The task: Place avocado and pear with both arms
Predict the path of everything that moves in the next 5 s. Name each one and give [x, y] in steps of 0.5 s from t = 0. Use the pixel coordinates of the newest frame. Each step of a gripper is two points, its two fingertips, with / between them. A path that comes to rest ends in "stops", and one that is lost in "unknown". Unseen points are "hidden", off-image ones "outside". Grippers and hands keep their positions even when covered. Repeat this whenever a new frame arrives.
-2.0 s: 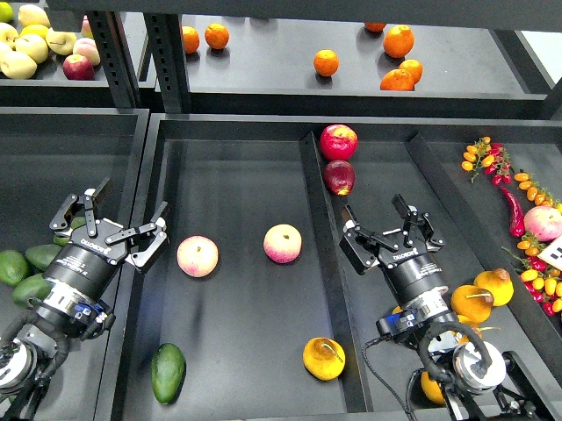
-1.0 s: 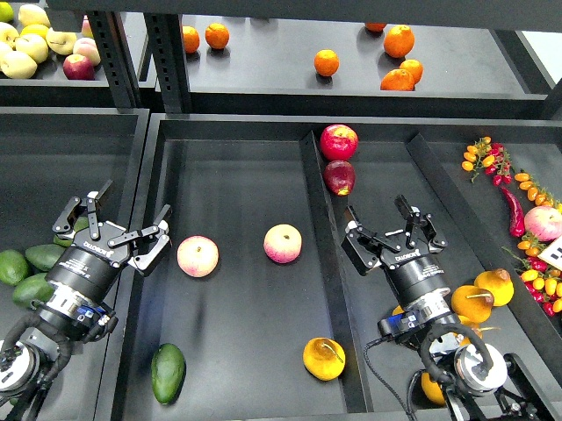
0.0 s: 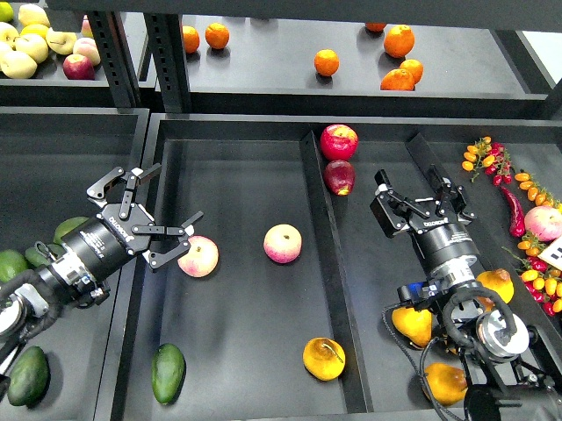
robot's left gripper: [167, 175]/[204, 218] [197, 204]/[204, 260] [226, 229]/[205, 279] [235, 294]/[192, 327] [237, 335]/[187, 350] [212, 350]/[160, 356] [206, 357]/[155, 362] [195, 364]/[145, 368] [188, 365]/[138, 370] [183, 366]/[134, 371] [181, 370]/[139, 375]
robot's right gripper: [420, 179]/[375, 182] [429, 173]/[385, 173] [438, 165]/[393, 164] [430, 151]/[385, 151] [429, 150]/[384, 150] [429, 150]/[384, 150] [428, 150]/[383, 150] [426, 150]/[381, 151] [426, 151]/[380, 151] [425, 151]/[380, 152] [420, 152]/[375, 153]

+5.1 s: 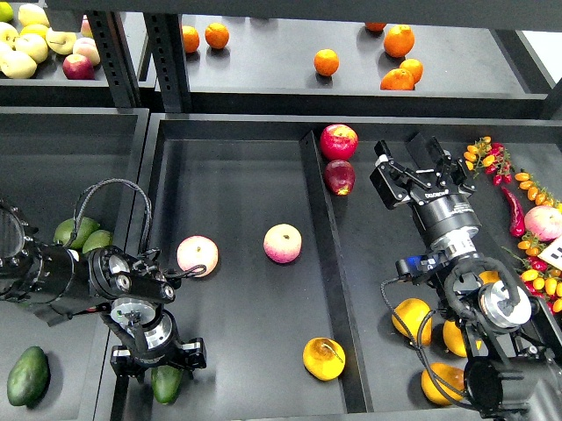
green avocado: [168, 374] [166, 375] [166, 375] [168, 373] [194, 324] [141, 257] [57, 264] [32, 288] [30, 324] [36, 345] [45, 358]
robot's left gripper: [180, 371]/[140, 376] [180, 373]/[153, 378] [184, 384]/[170, 387] [201, 347]/[187, 350] [187, 276]/[173, 280] [100, 237]/[85, 244] [59, 262]/[42, 269] [30, 299]/[11, 308] [38, 328]/[18, 338] [45, 353]/[19, 366] [50, 354]/[13, 373]
robot's right gripper: [420, 152]/[375, 153] [417, 152]/[372, 154] [416, 152]/[371, 155] [409, 152]/[364, 155] [398, 151]/[353, 156] [389, 140]/[343, 149] [382, 132]/[335, 144] [372, 137]/[325, 151] [360, 145]/[314, 160] [356, 149]/[310, 165] [355, 151]/[309, 167]

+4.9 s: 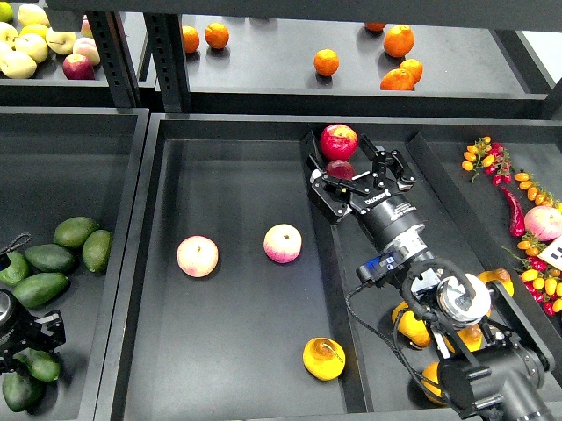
green avocado: [38, 361] [81, 341] [71, 336] stops
robot's left gripper: [48, 356]/[15, 373] [54, 346]/outside [44, 299]/outside [53, 246]/[12, 284] [72, 198]/[49, 244] [122, 124]/[127, 178] [111, 136]/[147, 181] [110, 186]/[157, 211] [97, 217]/[146, 239] [85, 212]/[135, 234] [87, 213]/[137, 235]
robot's right gripper: [355, 151]/[309, 167] [354, 153]/[309, 169] [356, 160]/[311, 176] [352, 168]/[308, 184] [350, 184]/[306, 200] [339, 212]/[297, 230] [364, 227]/[327, 257] [380, 260]/[354, 305] [358, 302]/[350, 356] [354, 315]/[355, 368] [349, 327]/[353, 379]

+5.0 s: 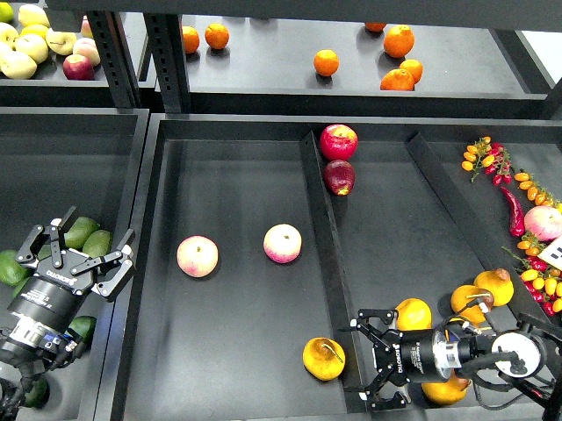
yellow pear: [324, 359] [324, 359] [324, 359] [324, 359] [324, 359] [321, 352] [320, 346] [318, 338] [326, 300] [358, 292] [384, 327]
robot's right gripper: [349, 328]/[353, 380] [341, 320]/[344, 370] [332, 323]/[334, 373] [330, 325]/[332, 374] [330, 327]/[331, 371] [322, 335]/[322, 362] [315, 334]/[314, 349] [312, 325]/[310, 338] [324, 284]/[320, 296] [371, 270]/[367, 282] [380, 314]/[376, 327]

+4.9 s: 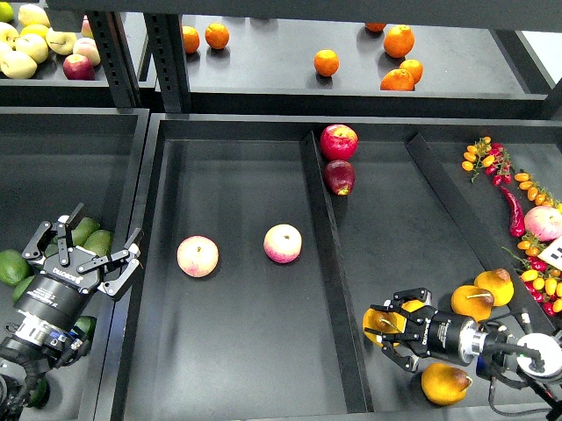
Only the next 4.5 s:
yellow pear: [384, 325] [384, 336] [384, 348] [385, 357] stops
robot's left gripper: [96, 210]/[145, 234] [97, 211]/[147, 234] [97, 210]/[147, 234] [97, 211]/[147, 234] [97, 210]/[147, 234] [105, 212]/[154, 237] [113, 213]/[161, 239] [123, 219]/[171, 247] [127, 243]/[175, 270] [138, 229]/[185, 257]
robot's right gripper: [379, 306]/[376, 319] [380, 335]/[376, 351] [384, 340]/[379, 365] [383, 321]/[373, 366] [366, 235]/[340, 274] [356, 172]/[317, 200] [393, 184]/[350, 205] [430, 209]/[382, 224] [428, 244]/[380, 260] [398, 244]/[354, 256]

